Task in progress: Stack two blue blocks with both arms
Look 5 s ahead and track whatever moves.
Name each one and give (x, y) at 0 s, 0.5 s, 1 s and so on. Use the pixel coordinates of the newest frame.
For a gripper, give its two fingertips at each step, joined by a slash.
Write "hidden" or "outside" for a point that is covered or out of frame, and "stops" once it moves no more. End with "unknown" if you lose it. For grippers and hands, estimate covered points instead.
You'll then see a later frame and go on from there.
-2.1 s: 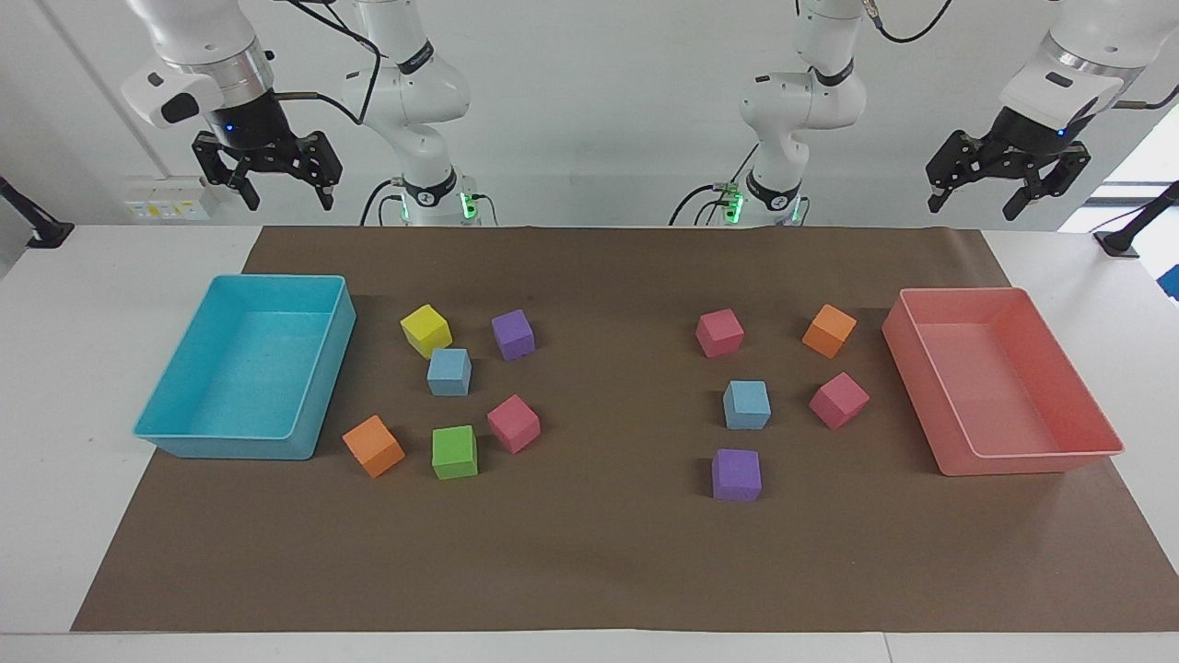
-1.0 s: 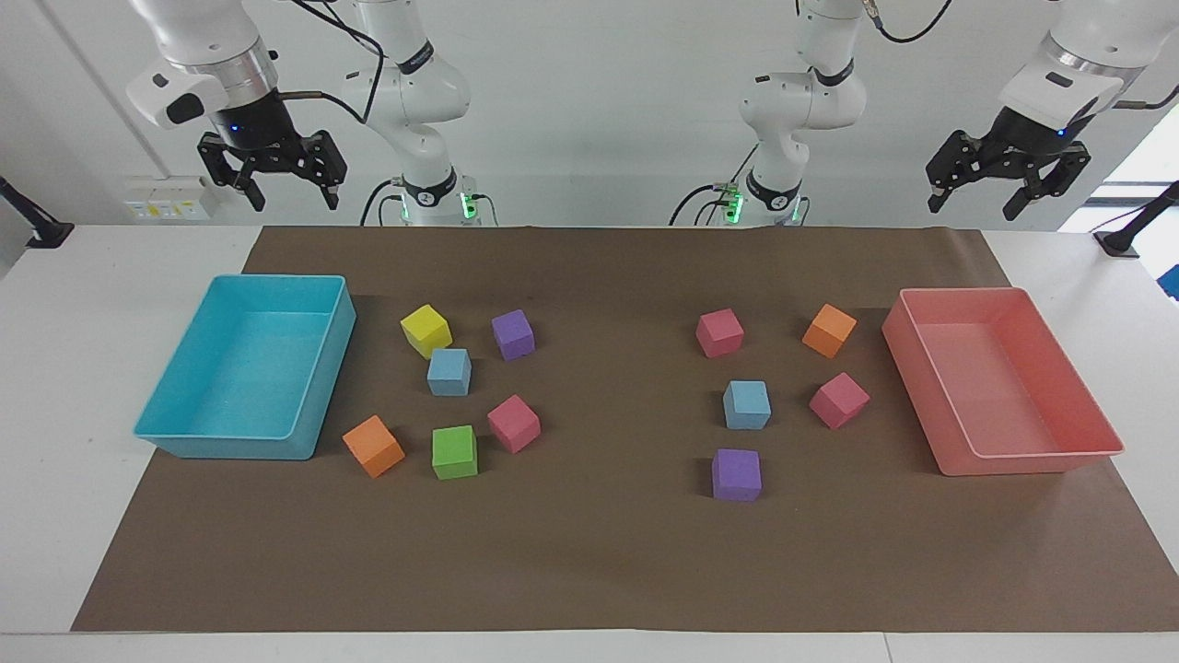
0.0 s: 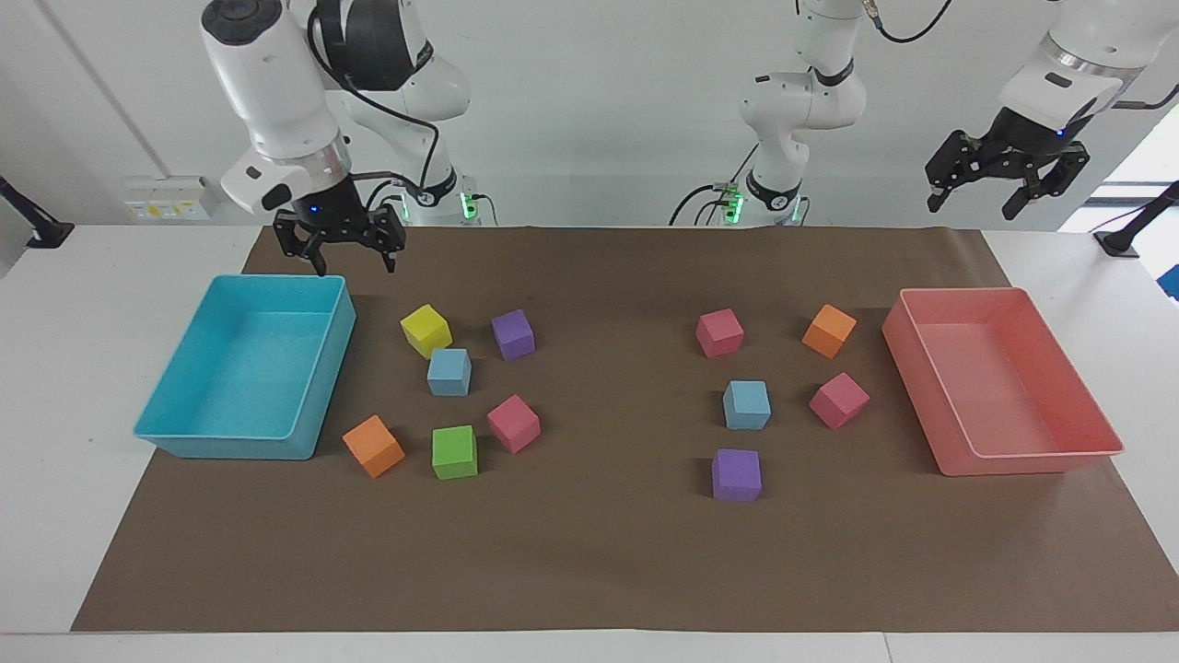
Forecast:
blue block: (449, 372) (449, 372) (449, 372) (449, 372) (449, 372) (449, 372) (448, 372) (446, 363) (444, 331) (483, 330) (553, 341)
robot's right gripper: (326, 273)/(389, 270) (380, 345)/(438, 342) (412, 370)/(464, 367) (421, 379)/(471, 377) (422, 377)/(471, 375) (427, 377)/(468, 375) (435, 378)/(464, 377) (432, 370)/(463, 369) (423, 331)/(456, 329) (472, 330)/(505, 328) (541, 343)/(573, 343)

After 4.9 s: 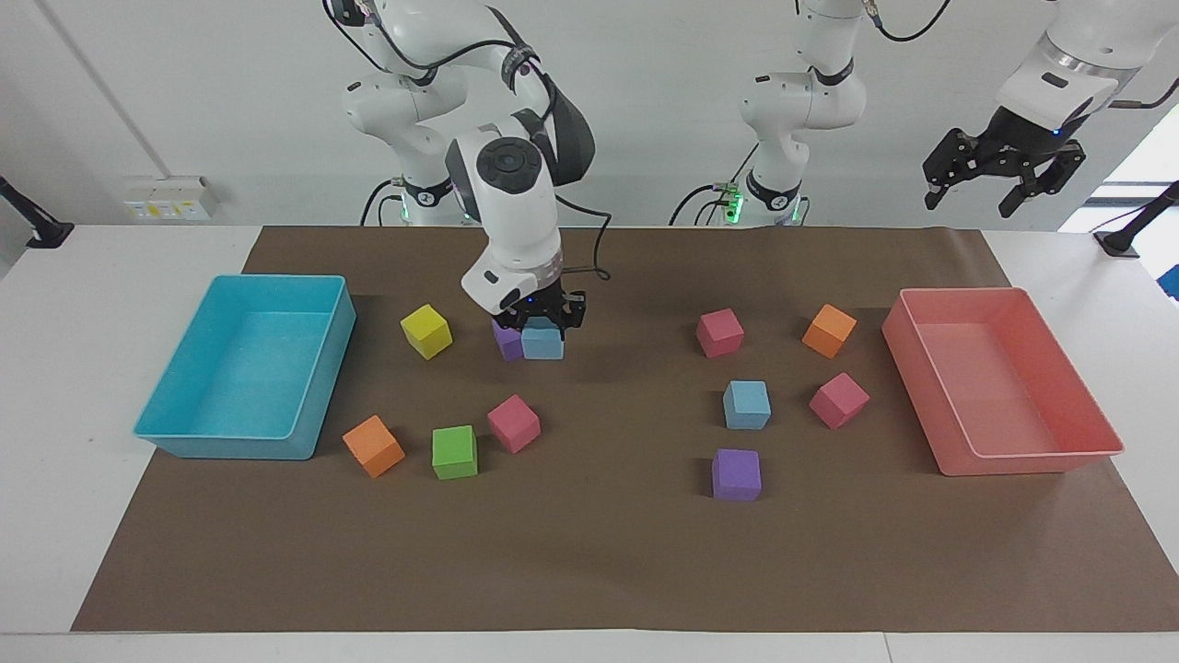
blue block: (542, 337) (600, 358) (619, 370) (623, 375) stops
robot's left gripper: (934, 205)/(1005, 211) (934, 205)/(1005, 211) (934, 205)/(1005, 211) (934, 205)/(1005, 211) (934, 205)/(1005, 211) (934, 205)/(1005, 211) (932, 204)/(1002, 211) (927, 204)/(998, 211) (925, 205)/(995, 211) (902, 219)/(972, 226) (841, 265)/(906, 272)
robot's right gripper: (527, 339)/(560, 338) (589, 364)/(620, 364) (602, 377)/(632, 374) (607, 379)/(637, 376) (607, 388)/(636, 385) (607, 388)/(637, 385) (600, 385)/(649, 380) (596, 379)/(647, 374) (553, 379)/(606, 372) (543, 379)/(581, 367) (565, 371)/(570, 370)

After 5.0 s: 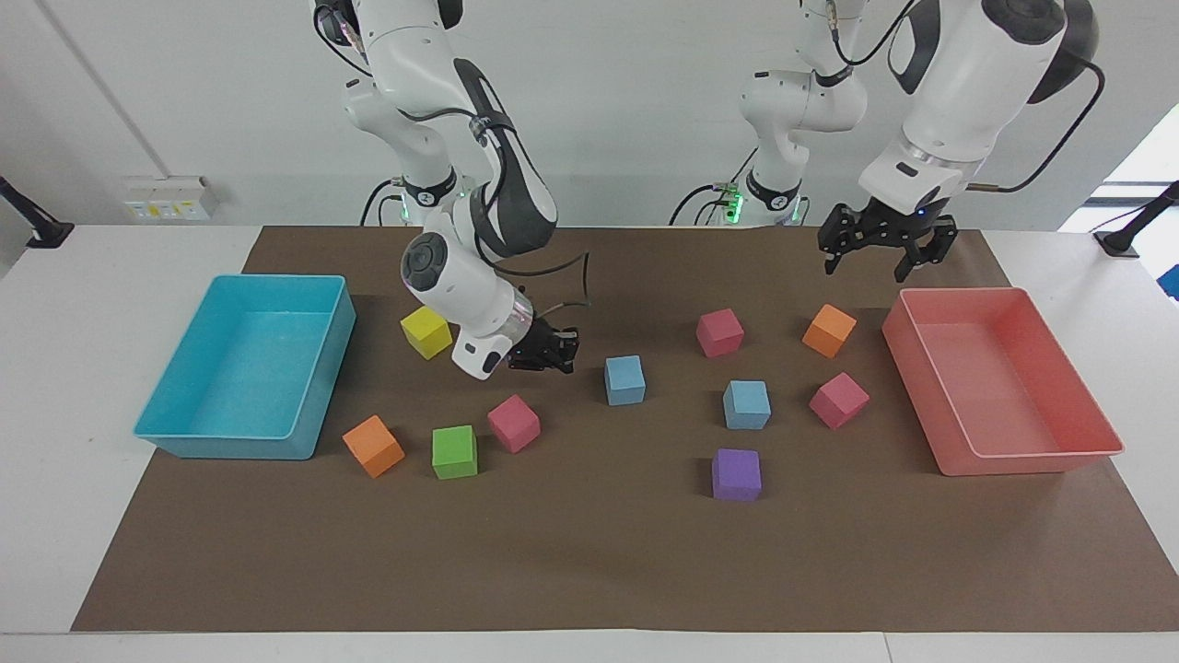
blue block: (746, 403) (746, 403) (746, 403) (746, 403) (746, 403) (746, 403) (746, 404) (744, 405) (744, 393) (690, 372) (652, 365)
robot's left gripper: (834, 270)/(899, 276) (793, 310)/(853, 317) (744, 364)/(800, 368) (731, 392)/(784, 395) (726, 402)/(777, 405) (723, 408)/(773, 408) (722, 408)/(764, 407) (728, 409)/(758, 409) (726, 394)/(758, 394) (669, 375)/(701, 372) (627, 364)/(659, 361)

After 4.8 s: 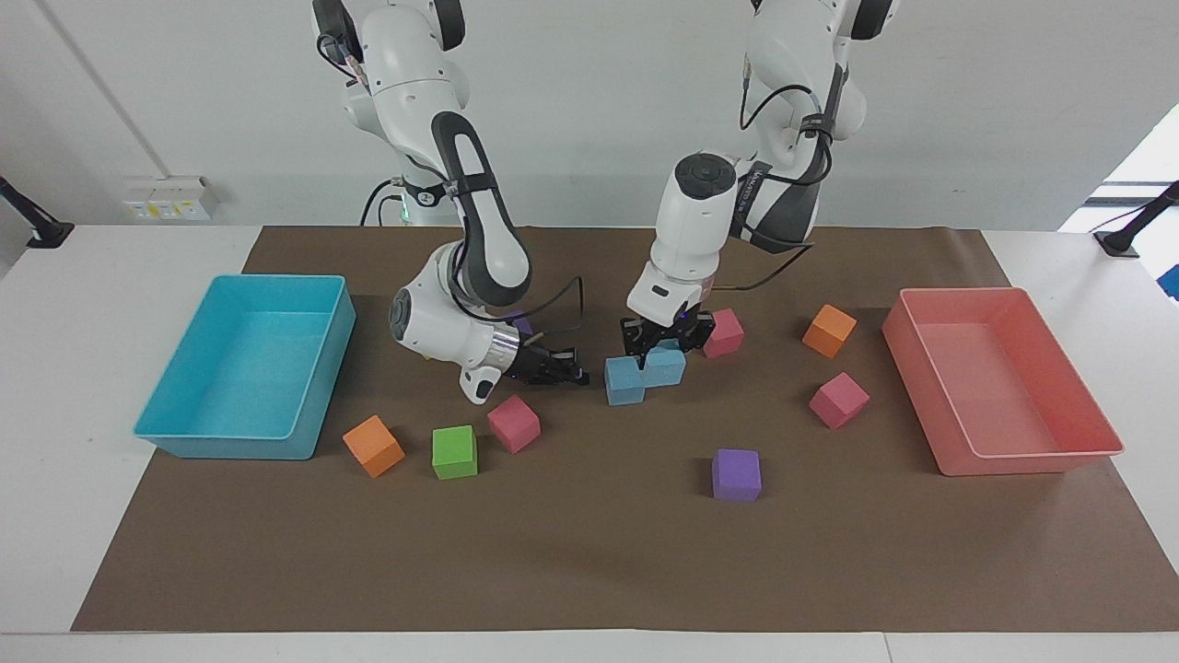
blue block: (663, 363) (640, 367) (630, 367) stops
robot's left gripper: (643, 366)/(675, 363) (612, 370)/(644, 366) stops

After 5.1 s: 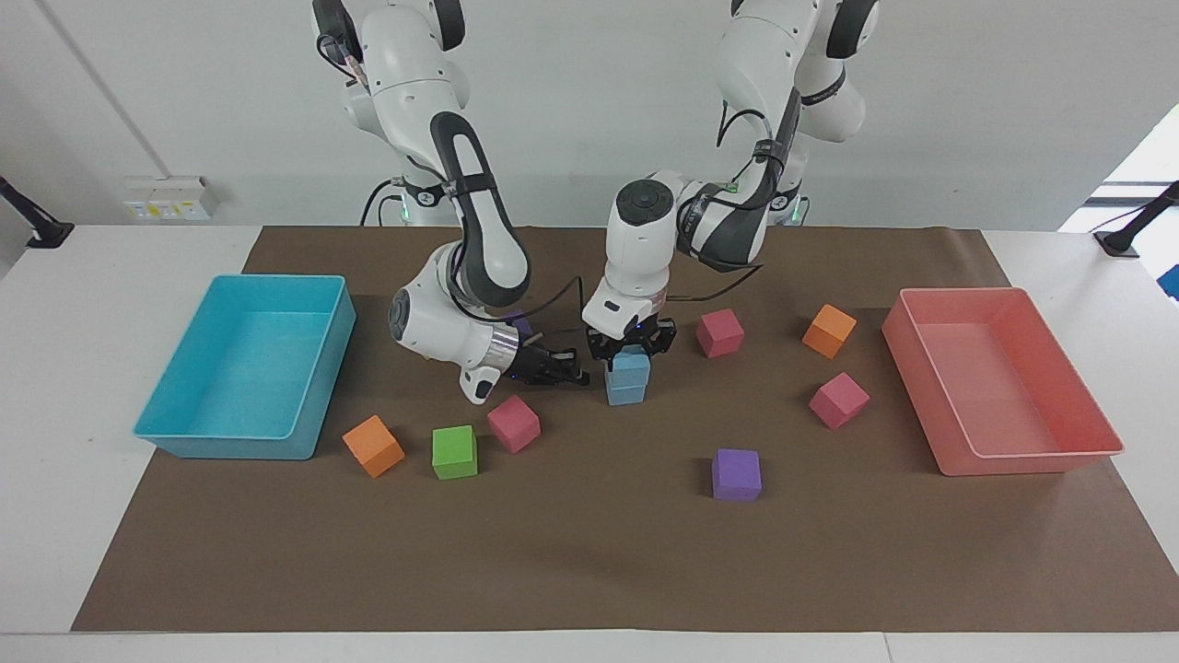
robot's left gripper: (612, 368)/(643, 364) (612, 368)/(643, 364) (603, 366)/(653, 360) (613, 363)/(664, 357) (678, 331)/(734, 329) (792, 304)/(854, 306) (879, 269)/(945, 273) (920, 240)/(989, 242) (898, 216)/(964, 220) stops
robot's right gripper: (586, 382)/(586, 382) (586, 382)/(586, 382) (586, 382)/(586, 382) (586, 382)/(586, 382) (585, 382)/(586, 382) (576, 383)/(576, 383) (553, 381)/(563, 377) (492, 372)/(539, 361) (414, 355)/(471, 347) (348, 318)/(410, 315) (296, 280)/(360, 281)

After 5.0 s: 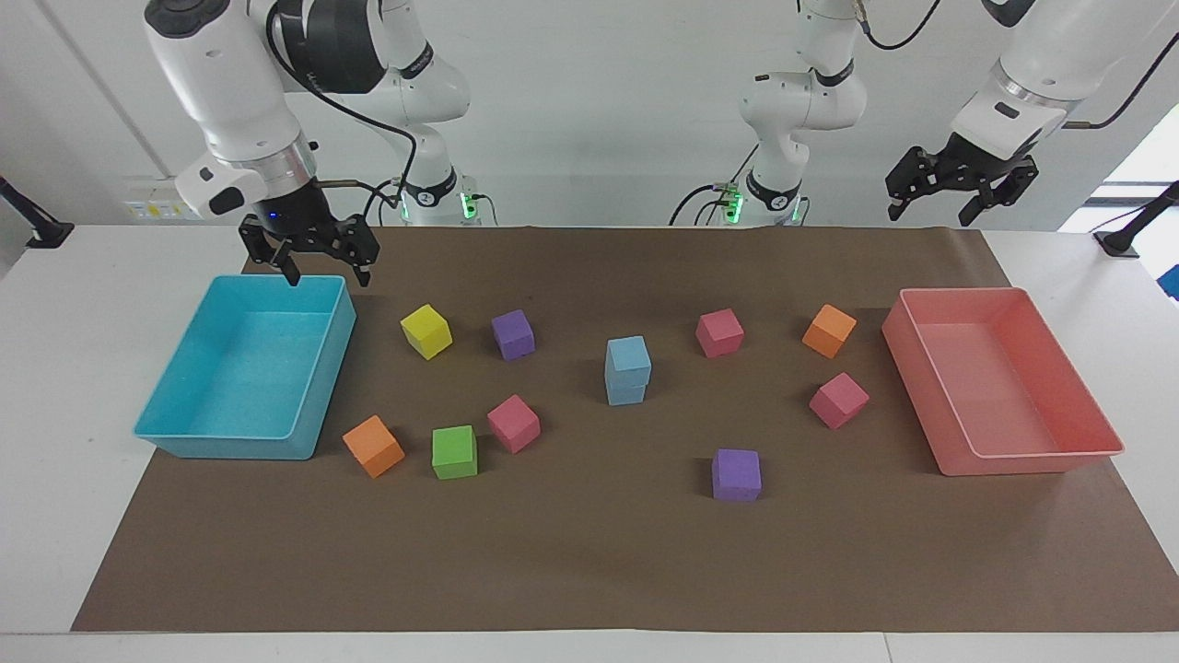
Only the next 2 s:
robot's right gripper: (299, 282)/(364, 283) (257, 249)/(321, 254) (234, 212)/(301, 219) (257, 222)/(322, 228) (261, 220)/(326, 224)

